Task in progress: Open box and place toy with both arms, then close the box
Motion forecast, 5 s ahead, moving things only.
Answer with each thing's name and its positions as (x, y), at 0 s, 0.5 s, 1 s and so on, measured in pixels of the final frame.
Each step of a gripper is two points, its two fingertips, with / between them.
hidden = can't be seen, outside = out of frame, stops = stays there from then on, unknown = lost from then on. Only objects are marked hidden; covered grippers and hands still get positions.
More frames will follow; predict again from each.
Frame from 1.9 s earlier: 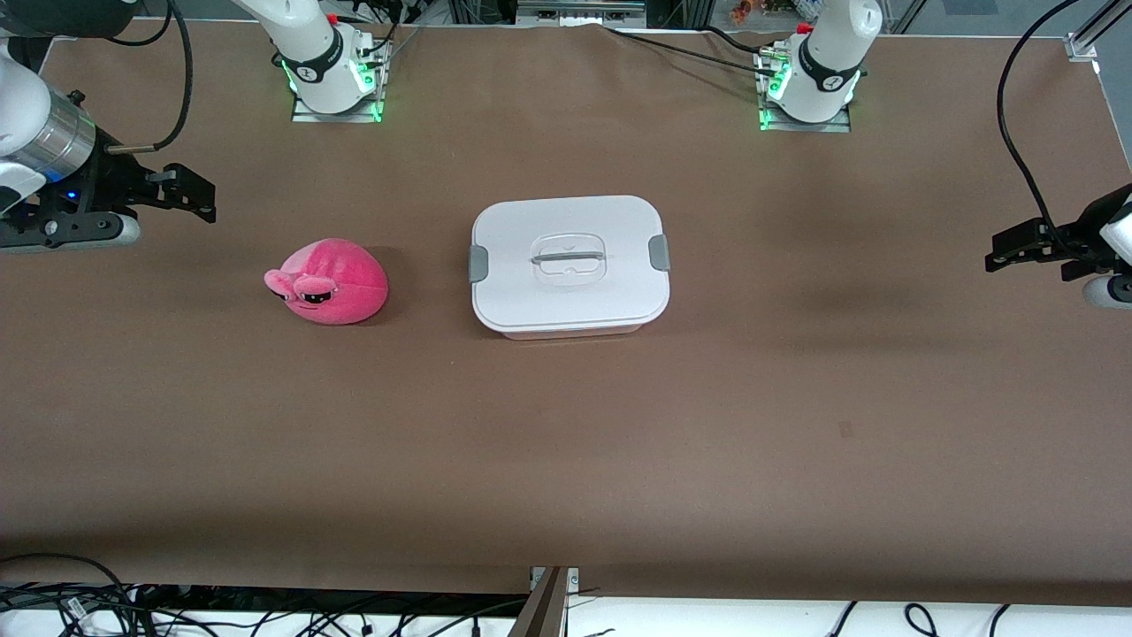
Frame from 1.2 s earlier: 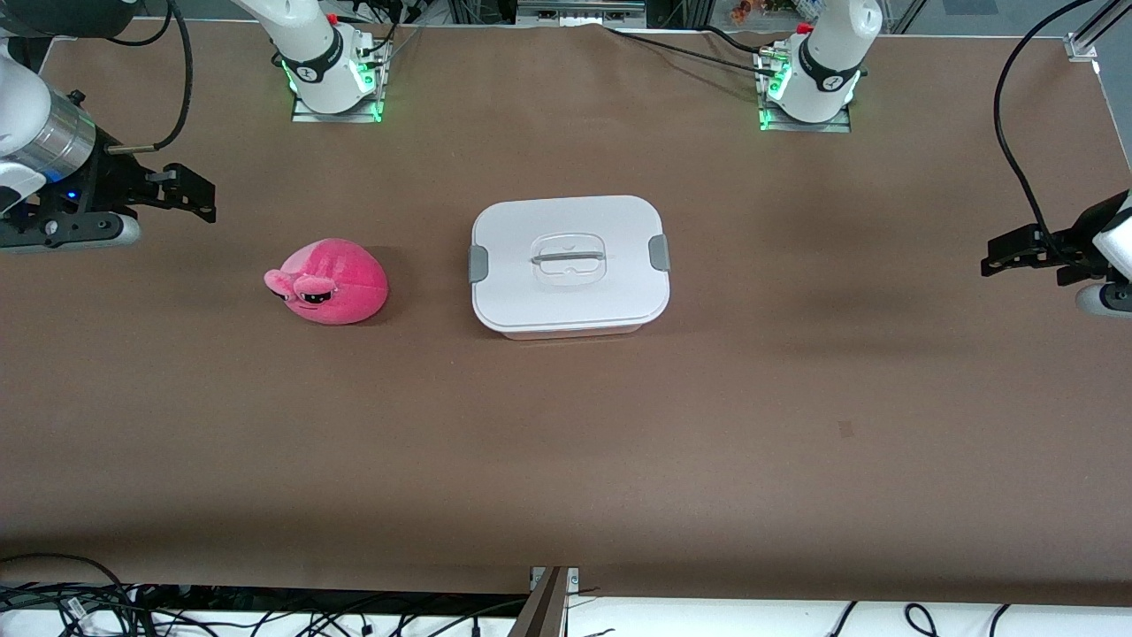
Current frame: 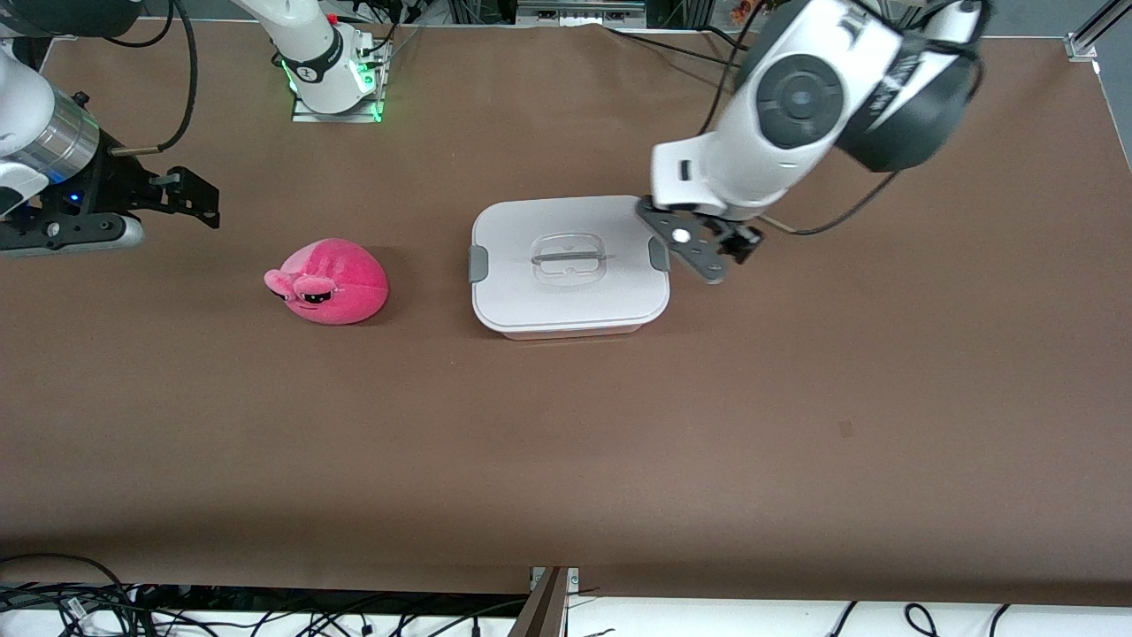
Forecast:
pink plush toy: (329, 281) (329, 281) (329, 281) (329, 281) (331, 283) (333, 284) (337, 286) (343, 288) (396, 280) (471, 267) (535, 259)
white box lid with grey clips: (570, 262) (570, 262) (570, 262) (570, 262) (570, 261) (570, 259) (623, 279) (726, 320) (811, 335) (886, 339) (950, 341)
robot's left gripper: (675, 206)/(721, 249) (596, 217)/(616, 269) (571, 226)/(581, 275) (573, 233)/(582, 280) (569, 247)/(572, 265) (570, 254)/(571, 257) (578, 238)/(579, 242) (702, 297)/(703, 301) (863, 335)/(864, 339) (952, 336)/(953, 341) (963, 336)/(964, 340)
robot's right gripper: (141, 228)/(213, 222) (173, 257)/(240, 252) (215, 273)/(275, 261) (254, 250)/(307, 246) (286, 260)/(334, 259) (303, 276)/(340, 275) (316, 276)/(322, 275) (307, 282)/(311, 279) (410, 258)/(411, 253) (495, 243)/(495, 239) (534, 241)/(533, 236)

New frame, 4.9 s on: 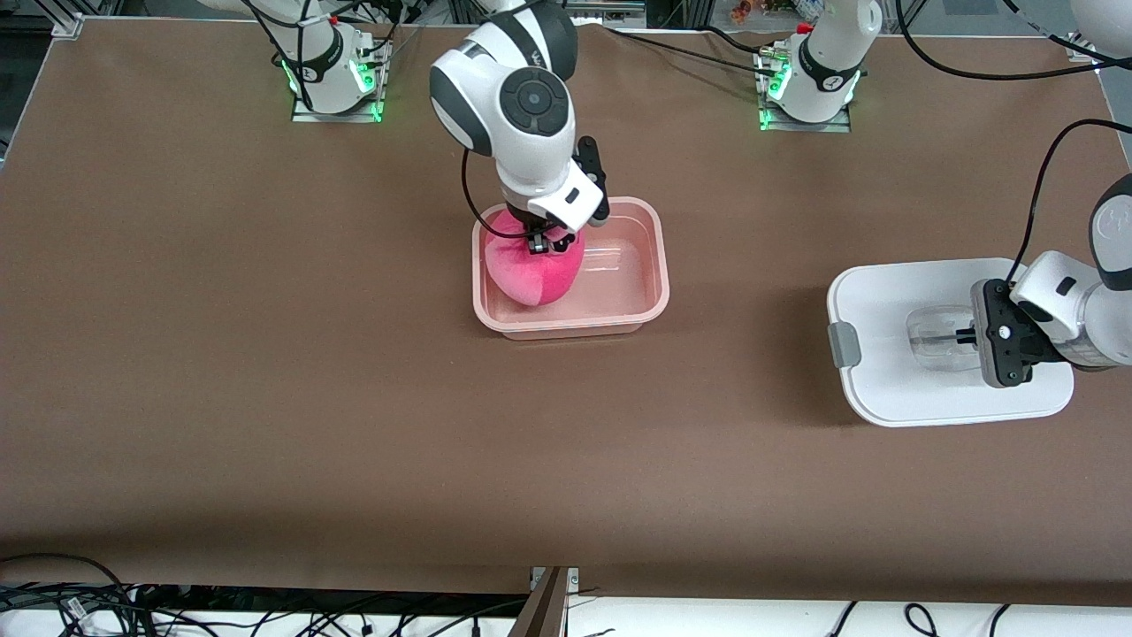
pink plush toy: (534, 257) (538, 270) (546, 281) (566, 280) (571, 278) (573, 278) hidden hidden hidden hidden hidden
white box lid with grey clips: (950, 341) (948, 341) (946, 341) (941, 341) (902, 341) (779, 318) (666, 289) (595, 271) (579, 268) (570, 265) (570, 265)
robot's left gripper: (965, 336)/(966, 340) (961, 335)/(962, 340) (961, 335)/(962, 340) (956, 335)/(957, 340) (925, 337)/(925, 341) (791, 316)/(790, 321) (649, 265)/(649, 269) (591, 254)/(591, 258) (574, 254)/(574, 257) stops
robot's right gripper: (532, 238)/(531, 233) (529, 260)/(528, 256) (551, 291)/(548, 274) (577, 300)/(573, 257) (535, 302)/(537, 253) (358, 334)/(392, 278) (201, 265)/(259, 213) (113, 200)/(181, 171) (114, 190)/(186, 177) (112, 188)/(186, 179) (118, 197)/(192, 189)

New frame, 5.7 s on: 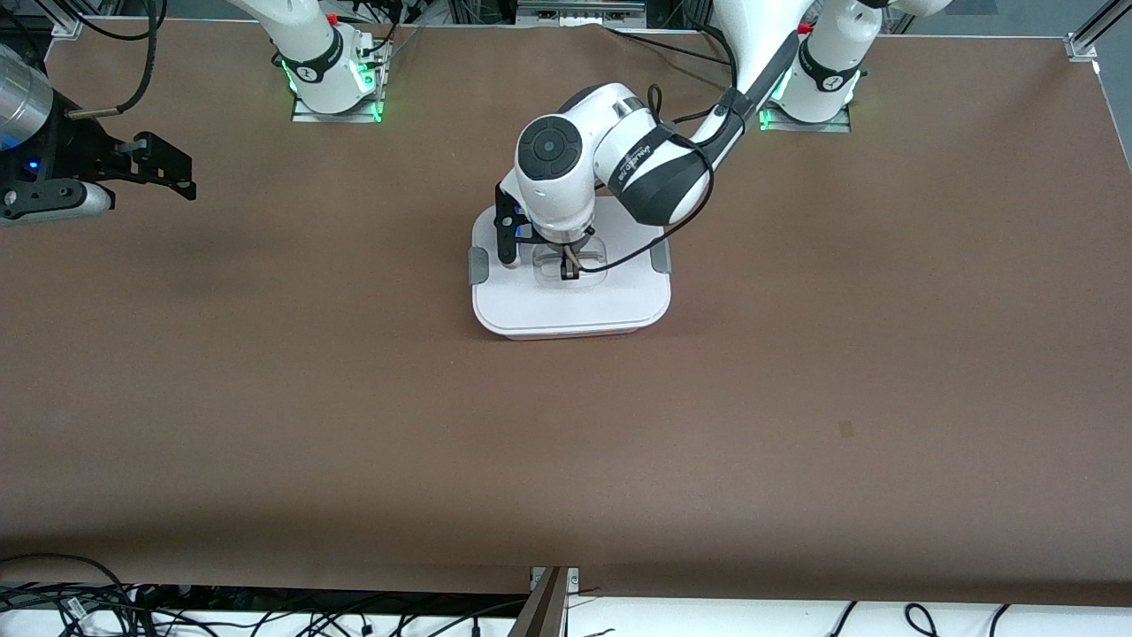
robot's left gripper: (572, 256)/(572, 259) (573, 255)/(573, 258) (573, 255)/(573, 259) (574, 254)/(574, 258) (567, 246)/(568, 249) (571, 250)/(571, 254) (571, 253)/(571, 256) (572, 253)/(572, 257) (572, 254)/(573, 259) (583, 243)/(590, 280) (676, 305)/(705, 355)

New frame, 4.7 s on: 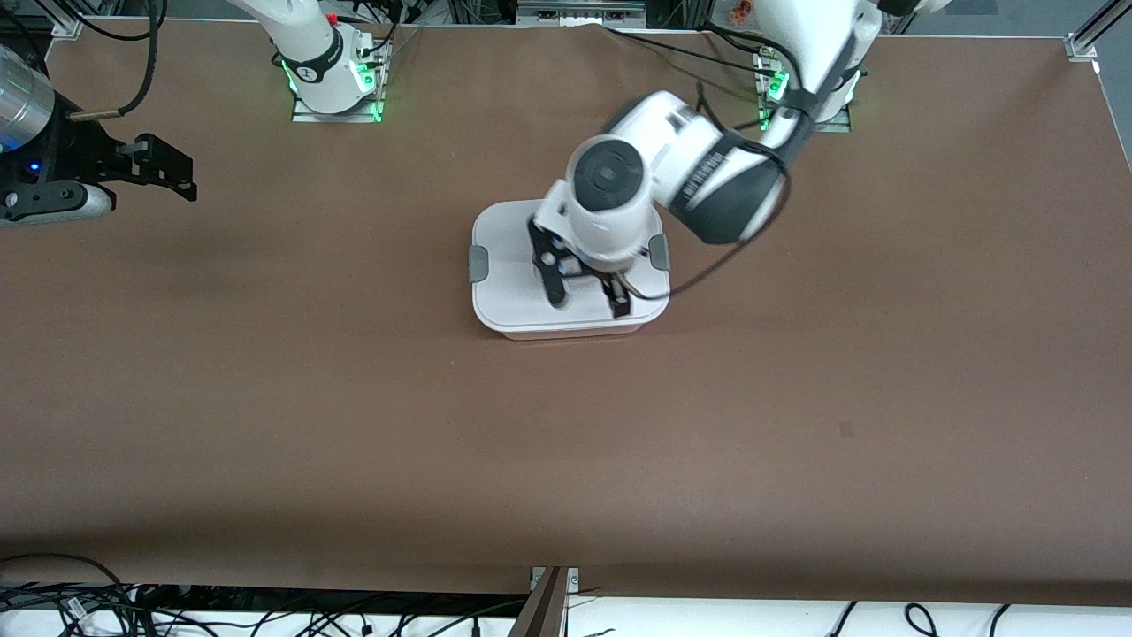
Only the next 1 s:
robot's left gripper: (600, 252)/(616, 302) (739, 334)/(776, 382) (910, 356)/(972, 395)

